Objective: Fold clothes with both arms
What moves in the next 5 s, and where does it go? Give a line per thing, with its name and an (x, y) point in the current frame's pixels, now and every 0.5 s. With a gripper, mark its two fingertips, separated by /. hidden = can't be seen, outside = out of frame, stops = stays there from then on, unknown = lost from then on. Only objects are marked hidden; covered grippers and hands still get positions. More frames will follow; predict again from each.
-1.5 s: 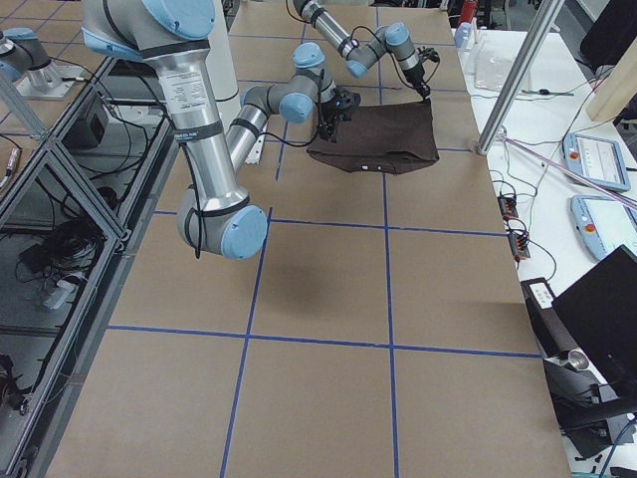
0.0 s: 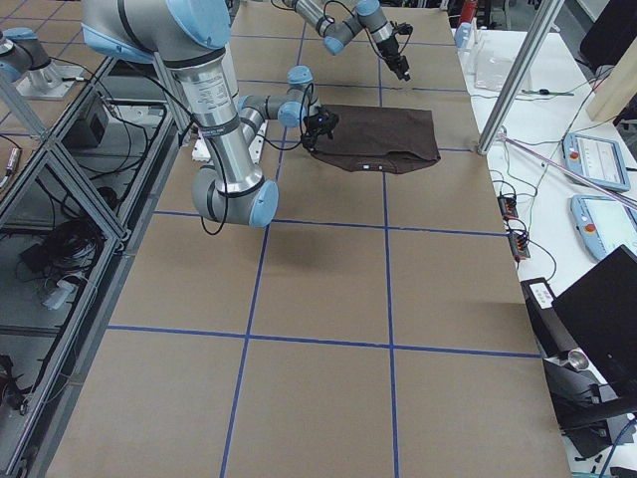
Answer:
dark brown shirt: (376, 137) (376, 137) (376, 137) (376, 137) (375, 138) (375, 138) (369, 141) (362, 144) stops
robot's left gripper: (402, 80)/(408, 82) (402, 79)/(408, 80) (402, 75)/(408, 76) (399, 69)/(406, 70) (396, 66)/(403, 66) (395, 66)/(402, 66) (375, 83)/(382, 83) (342, 98)/(351, 100) (311, 108)/(322, 111) (304, 109)/(315, 113) (294, 110)/(306, 116)
robot's right gripper: (330, 140)/(315, 153) (324, 143)/(310, 155) (321, 146)/(309, 157) (319, 149)/(308, 158) (314, 153)/(312, 155) (314, 150)/(314, 150) (304, 143)/(304, 143) (298, 143)/(298, 143) stops

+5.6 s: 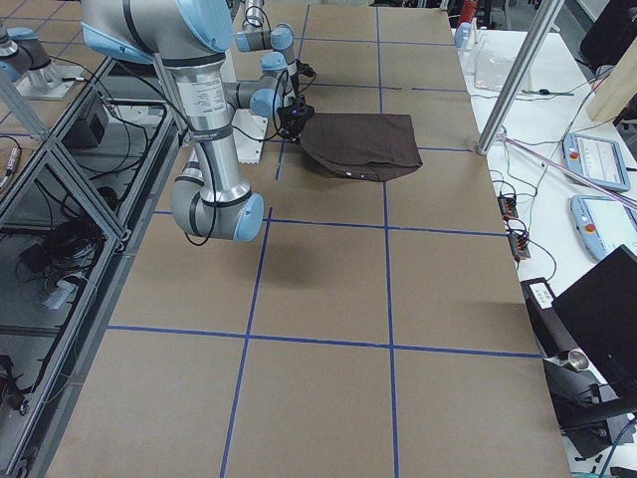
robot's left gripper: (291, 112)/(301, 118) (292, 113)/(300, 118) (295, 115)/(297, 117) (296, 113)/(296, 113) (285, 106)/(285, 106) (294, 91)/(294, 91) (329, 87)/(330, 87) (347, 89)/(347, 89) (356, 90)/(356, 90) (377, 99)/(378, 100) (407, 89)/(411, 92)
robot's right gripper: (297, 144)/(297, 144) (297, 144)/(297, 144) (297, 144)/(297, 144) (297, 143)/(297, 143) (292, 135)/(292, 135) (304, 131)/(304, 131) (338, 131)/(338, 131) (355, 132)/(355, 132) (365, 136)/(365, 136) (386, 142)/(385, 144) (426, 140)/(415, 154)

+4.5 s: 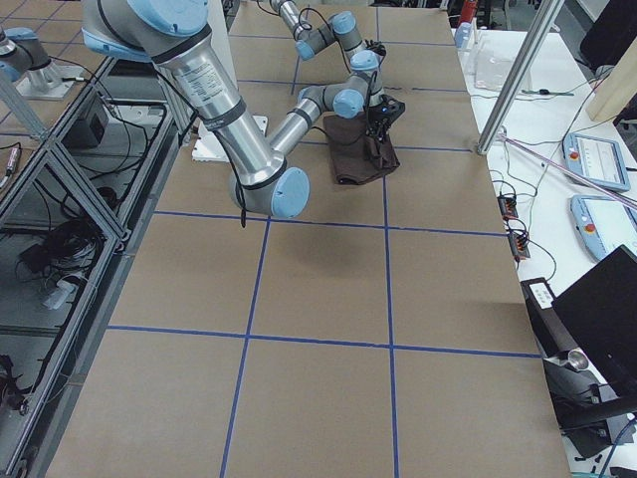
robot's left gripper: (375, 99)/(376, 99) (406, 91)/(411, 93) (397, 73)/(402, 79) (401, 29)/(397, 37) outside/(397, 8) outside/(397, 3) outside outside outside stops
robot's right gripper: (384, 142)/(383, 143) (425, 140)/(414, 154) (430, 156)/(419, 175) (433, 215)/(433, 239) (433, 257)/(442, 289) (423, 259)/(432, 293) (412, 270)/(419, 304) (411, 266)/(419, 300) (406, 262)/(414, 296) (399, 267)/(406, 301) (396, 269)/(403, 303)

